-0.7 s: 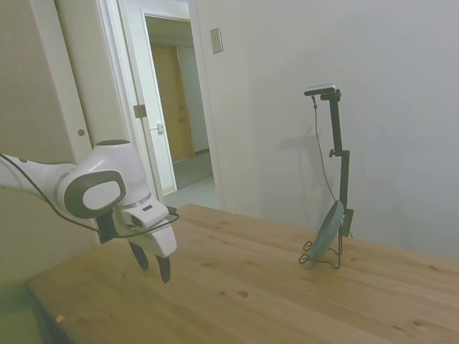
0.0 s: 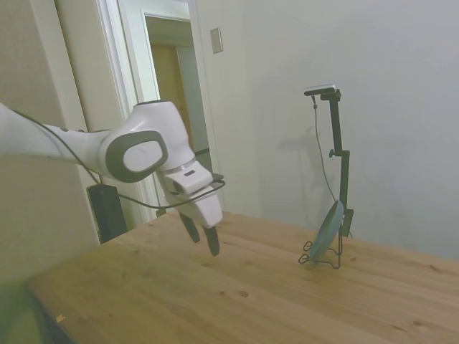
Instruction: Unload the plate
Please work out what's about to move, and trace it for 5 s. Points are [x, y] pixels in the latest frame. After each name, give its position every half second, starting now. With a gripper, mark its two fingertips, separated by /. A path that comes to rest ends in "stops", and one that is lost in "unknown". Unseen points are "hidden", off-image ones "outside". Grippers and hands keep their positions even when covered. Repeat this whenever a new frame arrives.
gripper: [214, 253]/[197, 240] [256, 234]/[237, 223] [288, 221]/[270, 210] [321, 211]/[302, 202] [335, 201]/[309, 200] [340, 218]/[311, 219] [337, 238]/[309, 235] [342, 234]/[314, 231] [346, 231]/[318, 228] [345, 231]/[318, 228] [338, 229]/[322, 227]

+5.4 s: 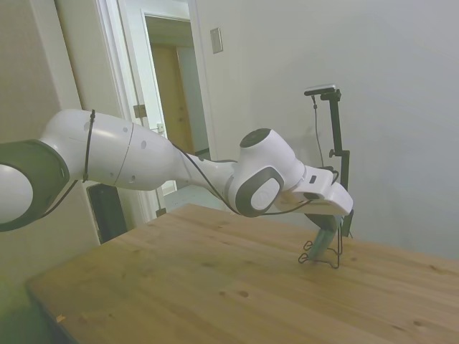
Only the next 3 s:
teal plate: [325, 231] [313, 219] [301, 206] [245, 197] [205, 232] [201, 271] [200, 287]
black wire plate stand: [324, 248] [317, 249] [310, 251] stops
gripper: [336, 229]/[326, 228] [332, 227]/[332, 227] [326, 207]/[326, 207] [264, 185]/[264, 185] [220, 230]/[220, 230] [224, 280]/[224, 280] [223, 299]/[223, 299]

